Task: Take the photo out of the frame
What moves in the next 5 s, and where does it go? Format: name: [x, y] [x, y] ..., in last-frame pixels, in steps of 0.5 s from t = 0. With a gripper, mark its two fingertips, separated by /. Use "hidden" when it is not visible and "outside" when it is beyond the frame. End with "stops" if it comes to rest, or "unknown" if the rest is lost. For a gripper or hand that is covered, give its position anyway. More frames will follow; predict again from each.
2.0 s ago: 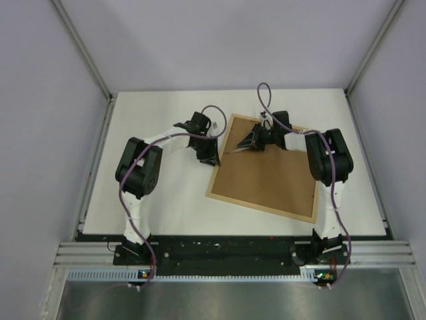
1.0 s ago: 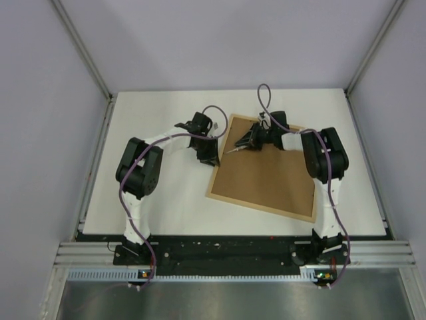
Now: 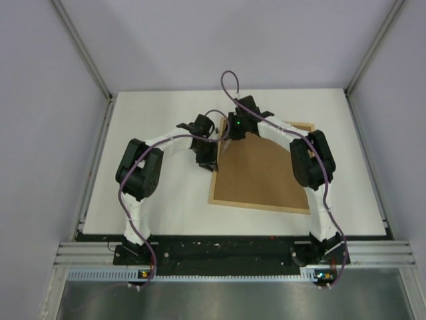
clear-handled screwdriver: [227, 145] [240, 148] [249, 155] [250, 164] [250, 164] [250, 164] [250, 164] [250, 165] [251, 151] [251, 134] [249, 130]
robot's left gripper: [215, 171]/[218, 170] [211, 158]/[217, 158] [211, 145]/[220, 145] [213, 153]/[223, 154] [212, 152]/[221, 154] [215, 153]/[219, 154] [215, 152]/[217, 153] [212, 155]/[213, 155] [209, 137]/[215, 136] [211, 143]/[217, 141] [214, 151]/[217, 150]
robot's right gripper: [221, 139]/[222, 139] [234, 140]/[235, 140] [244, 149]/[245, 150] [245, 155]/[247, 155] [245, 154]/[246, 154] [245, 154]/[246, 154] [245, 154]/[246, 154] [245, 156]/[246, 156] [248, 144]/[249, 145] [245, 121]/[246, 122] [247, 119]/[248, 120]

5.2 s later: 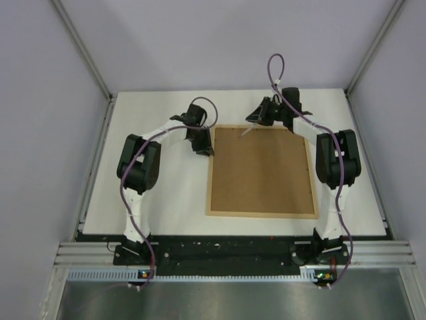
clear-handled screwdriver: [249, 129] [248, 132] [248, 136] [248, 136] [250, 136] [249, 139] [248, 141] [247, 143] [246, 144] [245, 145] [242, 143]
robot's left gripper: [210, 155]/[213, 154] [211, 130]/[222, 127] [235, 138]/[243, 140] [238, 142]/[242, 144] [243, 145]/[243, 145] [243, 149]/[243, 149] [243, 150]/[243, 150] [243, 152]/[243, 152] [242, 154]/[242, 154] [241, 154]/[242, 155] [217, 138]/[225, 139]
robot's right gripper: [247, 119]/[248, 119] [245, 123]/[246, 124] [243, 130]/[244, 131] [243, 127]/[243, 128] [243, 128]/[243, 129] [242, 133]/[245, 137] [242, 139]/[244, 141] [240, 140]/[241, 142] stops

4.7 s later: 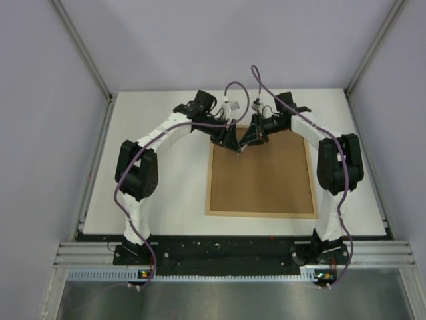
clear-handled screwdriver: [245, 146] [239, 140] [231, 136] [225, 136] [224, 135] [223, 135] [221, 134] [217, 133] [233, 129] [250, 135] [250, 144]
robot's left gripper: [234, 149]/[240, 151] [203, 136]/[212, 134] [203, 149]/[212, 145] [207, 151]/[215, 147] [209, 151]/[212, 149] [210, 151]/[211, 150] [209, 151]/[212, 150] [209, 153]/[211, 152] [208, 151]/[214, 150] [207, 136]/[215, 135] [209, 142]/[217, 142]
robot's right gripper: [239, 145]/[240, 146] [238, 131]/[239, 132] [228, 133]/[229, 133] [224, 131]/[225, 132] [223, 131]/[223, 132] [221, 131]/[222, 132] [218, 130]/[220, 130] [211, 130]/[213, 130] [228, 125]/[230, 125] [248, 135]/[249, 135] [248, 138]/[249, 139]

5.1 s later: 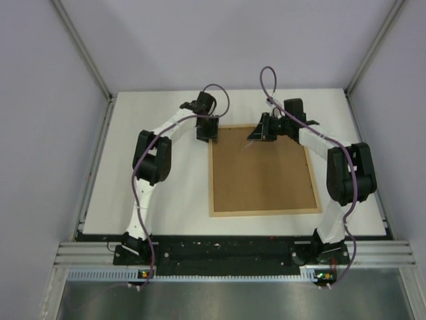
clear-handled screwdriver: [250, 144] [250, 144] [249, 146] [250, 148] [250, 150] [250, 151] [277, 123] [292, 132] [302, 133] [302, 123] [283, 108]
robot's left gripper: [209, 142]/[216, 142] [209, 141]/[214, 141] [210, 141]/[214, 141] [211, 140]/[212, 140] [211, 144]/[211, 144] [200, 128]/[213, 123] [204, 119]/[218, 124] [211, 121]/[223, 131] [212, 124]/[221, 131] [205, 127]/[212, 132] [196, 141]/[202, 144]
robot's right gripper: [248, 138]/[249, 139] [247, 139]/[248, 139] [247, 140]/[248, 140] [246, 142]/[247, 143] [246, 147]/[247, 147] [246, 147]/[247, 147] [272, 116]/[273, 116] [289, 128]/[291, 128] [300, 132]/[301, 132] [303, 121]/[305, 120] [281, 103]/[282, 103]

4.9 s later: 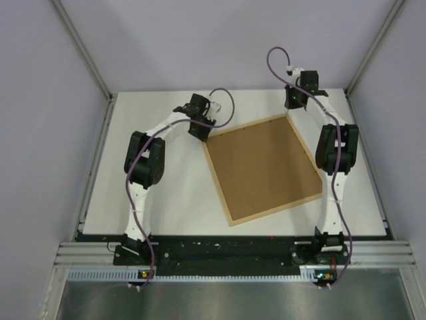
wooden picture frame: [263, 167] [260, 167] [260, 167] [262, 167] [261, 166] [248, 157] [231, 145] stops
clear-handled screwdriver: [288, 109] [264, 105] [283, 99] [299, 124] [309, 139] [305, 139] [296, 138] [277, 136] [262, 136] [257, 136] [257, 137]
robot's left gripper: [199, 137]/[205, 141] [183, 168]/[191, 172] [190, 128]/[203, 134] [213, 132]/[223, 140] [219, 138]/[222, 140] [198, 141]/[198, 141] [184, 156]/[185, 156] [181, 135]/[200, 135] [241, 134]/[250, 136] [248, 133]/[253, 134] [253, 137]/[257, 138]
robot's right gripper: [286, 105]/[288, 105] [260, 102]/[262, 101] [285, 89]/[287, 88] [308, 139]/[310, 138] [306, 133]/[307, 132] [303, 133]/[304, 133] [292, 132]/[293, 132] [276, 128]/[277, 128] [253, 125]/[253, 125] stops

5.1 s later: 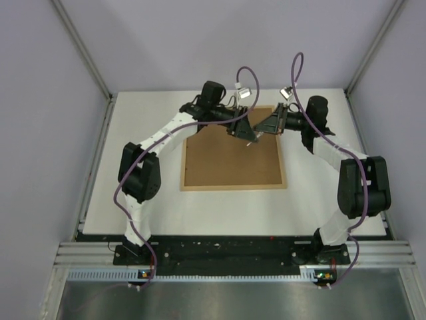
clear-handled screwdriver: [257, 137] [257, 137] [254, 146] [247, 154] [247, 158] [246, 158] [246, 158] [244, 160] [237, 158] [223, 146] [207, 149]
robot's left gripper: [255, 139]/[258, 140] [255, 142]/[255, 142] [247, 152]/[247, 152] [241, 159]/[241, 159] [241, 163]/[241, 163] [241, 163]/[241, 163] [240, 163]/[240, 163] [238, 157]/[241, 161] [190, 125]/[203, 131] [168, 153]/[183, 153] [172, 156]/[186, 152]
robot's right gripper: [252, 128]/[253, 128] [252, 127]/[253, 128] [259, 129]/[261, 128] [250, 159]/[249, 156] [247, 162]/[246, 159] [247, 161]/[246, 159] [246, 160]/[245, 159] [245, 159]/[244, 159] [242, 162]/[242, 162] [217, 152]/[218, 152] [201, 151]/[203, 152]

